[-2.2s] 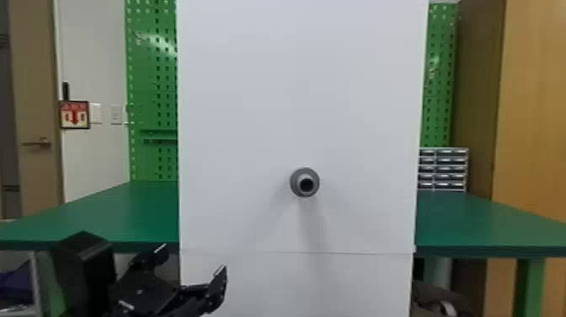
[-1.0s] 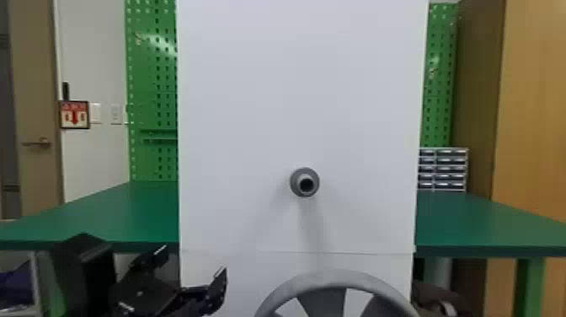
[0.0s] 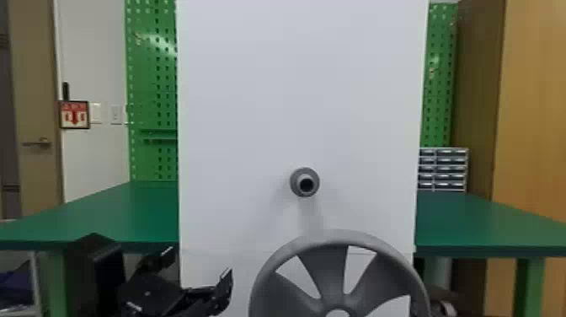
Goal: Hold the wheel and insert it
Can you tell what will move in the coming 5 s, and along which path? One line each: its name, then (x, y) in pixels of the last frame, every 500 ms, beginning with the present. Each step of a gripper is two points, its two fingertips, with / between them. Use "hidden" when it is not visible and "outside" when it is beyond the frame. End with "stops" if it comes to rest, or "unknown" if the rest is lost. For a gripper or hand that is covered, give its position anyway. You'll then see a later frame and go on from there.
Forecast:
gray five-spoke wheel: (339, 312) (336, 291) (333, 270) (329, 252) (325, 239) (324, 228) (323, 218) (319, 208) (311, 198) (305, 190) (305, 183)
robot's right gripper: (416, 308)/(422, 308) (412, 284)/(418, 285) (408, 265)/(413, 265) (403, 251)/(409, 251) (399, 236)/(405, 236) (398, 225)/(404, 225) (396, 213)/(402, 214) (394, 204)/(399, 204) (386, 192)/(391, 192) (380, 184)/(386, 184) (381, 178)/(387, 178)

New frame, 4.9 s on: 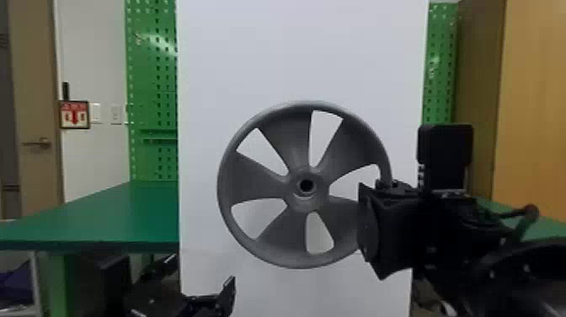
gray five-spoke wheel: (304, 184) (307, 178) (306, 179) (306, 180) (306, 182) (305, 182) (306, 180) (314, 177) (318, 181) stops

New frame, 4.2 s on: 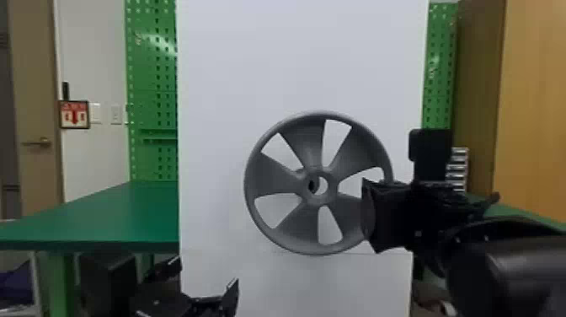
gray five-spoke wheel: (318, 183) (316, 184) (314, 184) (312, 184) (308, 185) stops
robot's right gripper: (384, 180)/(389, 180) (381, 183)/(386, 183) (375, 181)/(380, 181) (375, 180)/(379, 180) (369, 180)/(374, 180) (371, 180)/(375, 179) (368, 179)/(373, 179) (369, 176)/(373, 176) (376, 178)/(380, 178) (377, 181)/(381, 181) (360, 182)/(389, 182)

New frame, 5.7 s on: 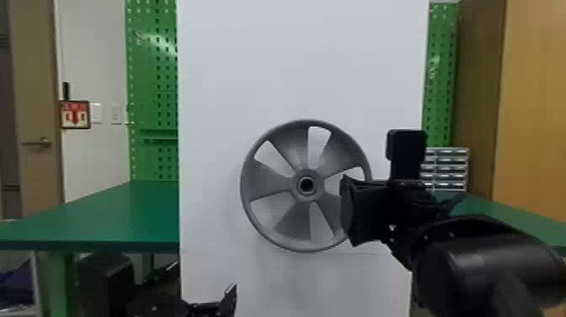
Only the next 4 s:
robot's left gripper: (178, 262)/(231, 284) (177, 262)/(230, 283) (174, 261)/(227, 281) (172, 260)/(225, 280) (172, 260)/(226, 280) (169, 262)/(222, 282) (169, 262)/(222, 282) (173, 255)/(227, 276) (172, 243)/(227, 264)
robot's right gripper: (349, 177)/(395, 178) (346, 190)/(396, 192) (362, 227)/(415, 230) (391, 280)/(449, 285) outside outside outside outside outside

